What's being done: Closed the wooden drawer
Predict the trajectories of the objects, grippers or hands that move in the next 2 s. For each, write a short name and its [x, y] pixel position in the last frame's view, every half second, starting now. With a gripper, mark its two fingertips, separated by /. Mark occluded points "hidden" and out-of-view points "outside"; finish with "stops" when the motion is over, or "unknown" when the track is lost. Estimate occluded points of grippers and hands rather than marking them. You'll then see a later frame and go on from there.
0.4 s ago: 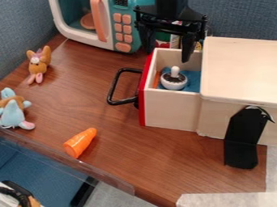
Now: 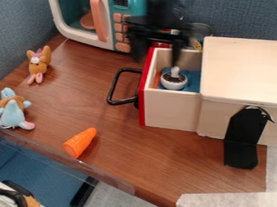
wooden drawer with red front: [175, 89] [175, 89] [175, 89] [179, 89] [193, 90]
black robot gripper: [138, 61]/[174, 65] [103, 75]/[135, 74] [89, 89]/[117, 85] [108, 96]/[126, 93] [129, 96]/[137, 94]

